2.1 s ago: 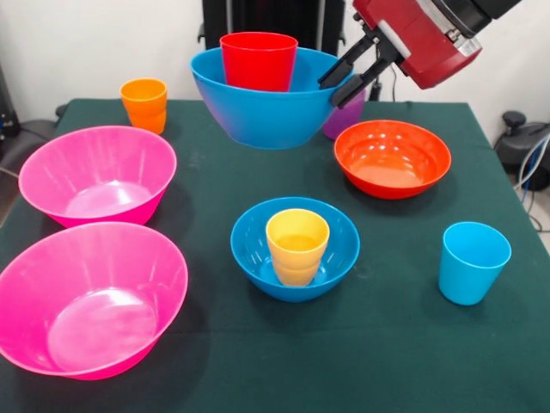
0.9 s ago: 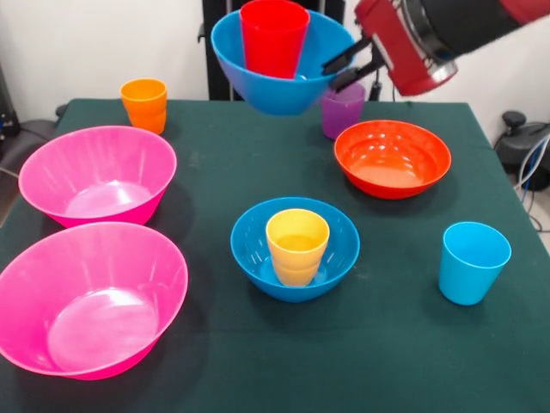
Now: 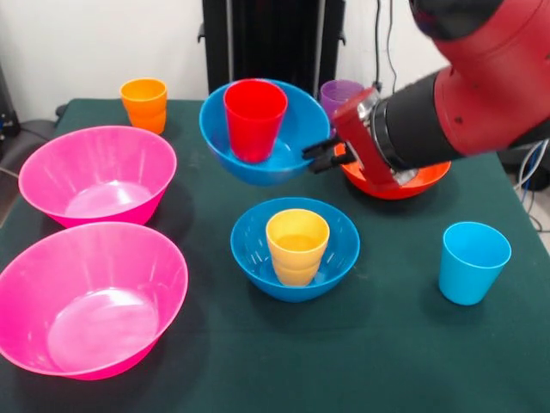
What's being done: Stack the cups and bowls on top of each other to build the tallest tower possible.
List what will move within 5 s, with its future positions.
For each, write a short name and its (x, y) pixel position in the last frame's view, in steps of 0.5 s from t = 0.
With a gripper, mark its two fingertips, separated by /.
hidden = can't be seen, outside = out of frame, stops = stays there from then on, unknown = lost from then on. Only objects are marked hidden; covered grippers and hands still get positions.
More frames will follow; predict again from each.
deep blue bowl: (265, 132) (285, 161) (299, 168) (303, 172) (296, 176) (295, 168) (298, 136) (297, 156) (306, 187) (312, 197) (318, 199)
red cup: (255, 120) (276, 149) (289, 159) (293, 164) (284, 168) (282, 159) (287, 127) (284, 146) (294, 179) (300, 191) (306, 192)
yellow cup: (297, 247) (301, 250) (304, 255) (302, 257) (298, 259) (301, 258) (307, 255) stops
gripper: (310, 166)/(310, 166) (329, 199)/(329, 199) (348, 209)/(348, 209) (349, 211)/(349, 211) (342, 213)/(342, 213) (341, 203)/(341, 203) (348, 168)/(348, 168) (349, 190)/(349, 190) (360, 231)/(360, 231) (371, 238)/(371, 238) (378, 241)/(378, 241)

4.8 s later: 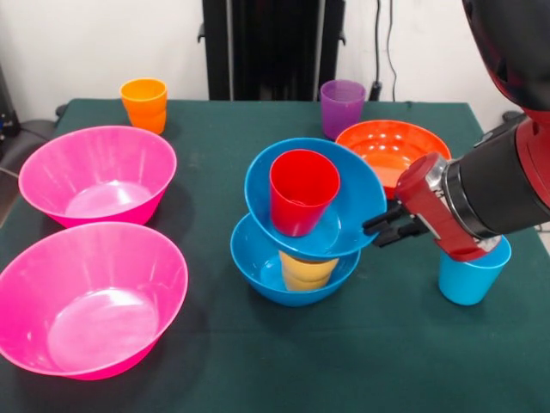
deep blue bowl: (315, 199) (321, 200) (323, 203) (323, 225) (320, 226) (313, 220) (306, 226) (308, 230) (308, 227) (304, 206) (303, 193)
red cup: (303, 192) (309, 193) (312, 195) (309, 221) (303, 222) (295, 215) (290, 219) (292, 222) (292, 219) (289, 198) (288, 184)
gripper: (373, 239)/(373, 239) (381, 242)/(381, 242) (377, 243)/(377, 243) (389, 266)/(389, 266) (385, 266)/(385, 266) (378, 250)/(378, 250) (368, 248)/(368, 248) (371, 247)/(371, 247) (375, 246)/(375, 246) (367, 228)/(367, 228) (358, 210)/(358, 210)

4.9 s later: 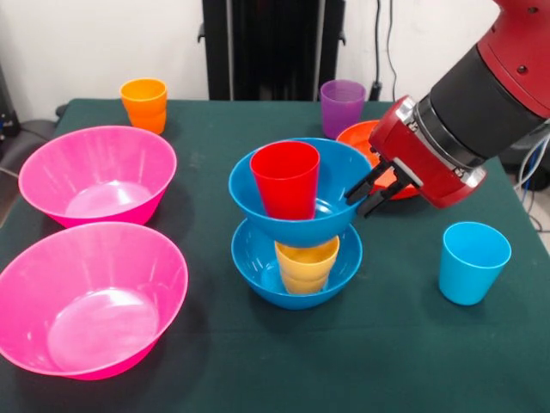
deep blue bowl: (302, 193) (310, 193) (316, 193) (307, 191) (286, 188) (280, 190) (285, 193) (294, 198) (296, 196) (298, 196) (305, 196)
red cup: (286, 184) (294, 185) (300, 185) (291, 182) (272, 179) (266, 182) (271, 185) (280, 190) (284, 190) (286, 190) (292, 190)
gripper: (358, 211)/(358, 211) (363, 210)/(363, 210) (376, 210)/(376, 210) (370, 209)/(370, 209) (341, 207)/(341, 207) (334, 213)/(334, 213) (342, 215)/(342, 215) (355, 224)/(355, 224) (356, 228)/(356, 228) (358, 227)/(358, 227) (365, 227)/(365, 227)

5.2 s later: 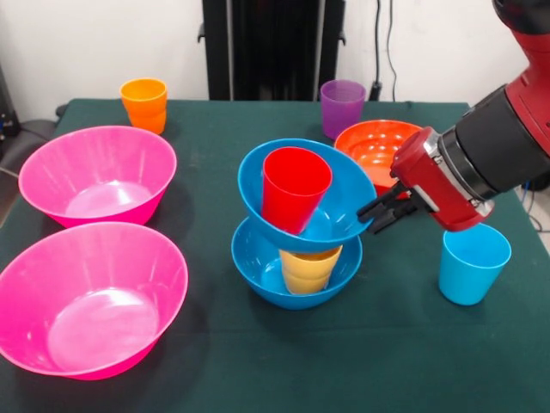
deep blue bowl: (308, 195) (323, 202) (334, 206) (336, 207) (333, 206) (331, 205) (328, 203) (320, 200) (315, 196) (314, 196) (335, 189)
red cup: (295, 190) (309, 194) (319, 197) (321, 198) (318, 198) (317, 197) (314, 196) (305, 193) (302, 188) (300, 188) (329, 176)
gripper: (368, 227)/(368, 227) (383, 226)/(383, 226) (396, 224)/(396, 224) (400, 225)/(400, 225) (396, 226)/(396, 226) (394, 226)/(394, 226) (392, 225)/(392, 225) (382, 222)/(382, 222) (374, 218)/(374, 218) (378, 223)/(369, 214) (384, 230)/(359, 203)

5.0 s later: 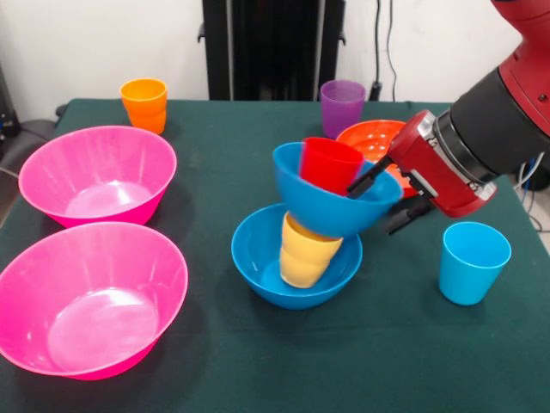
deep blue bowl: (335, 189) (373, 200) (388, 205) (385, 204) stops
red cup: (329, 176) (432, 216) (473, 232) (473, 235) hidden hidden (473, 235) (472, 228) (458, 199) (453, 191) (453, 191)
yellow cup: (309, 250) (299, 244) (292, 246) stops
light blue cup: (473, 262) (475, 265) (476, 267) (476, 267) (476, 267) hidden (476, 267) (477, 256) (479, 235) (500, 235) (526, 244)
gripper: (384, 229)/(359, 203) (383, 228)/(359, 203) (371, 215)/(371, 215) (364, 234)/(364, 234) (366, 286)/(363, 284) (406, 302)/(380, 279) (444, 303)/(417, 280) (477, 278)/(454, 253) (492, 235)/(481, 203) (473, 240)/(466, 208) (447, 246)/(442, 216)

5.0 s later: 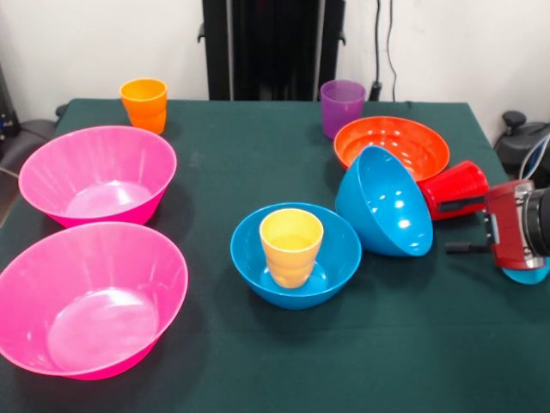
deep blue bowl: (383, 201) (383, 201) (383, 201) (383, 201) (381, 200) (375, 200) (371, 201) (369, 196) (367, 194) (375, 191) (382, 182)
shallow blue bowl: (296, 256) (296, 256) (296, 256) (296, 256) (295, 256) (286, 261) (281, 263) (279, 264) stops
yellow cup: (291, 247) (291, 247) (291, 247) (291, 247) (291, 247) (283, 252) (278, 255) stops
light blue cup: (526, 244) (520, 237) (511, 231) (506, 228) (503, 227) (502, 227) (501, 226) hidden hidden hidden hidden
gripper: (447, 246)/(442, 216) (437, 257)/(431, 227) (430, 261)/(424, 231) (409, 267)/(404, 236) (396, 268)/(392, 240) (386, 255)/(386, 255) (384, 255)/(384, 255) (380, 252)/(380, 252) (363, 250)/(363, 250) (380, 253)/(380, 253) (396, 220)/(396, 220)

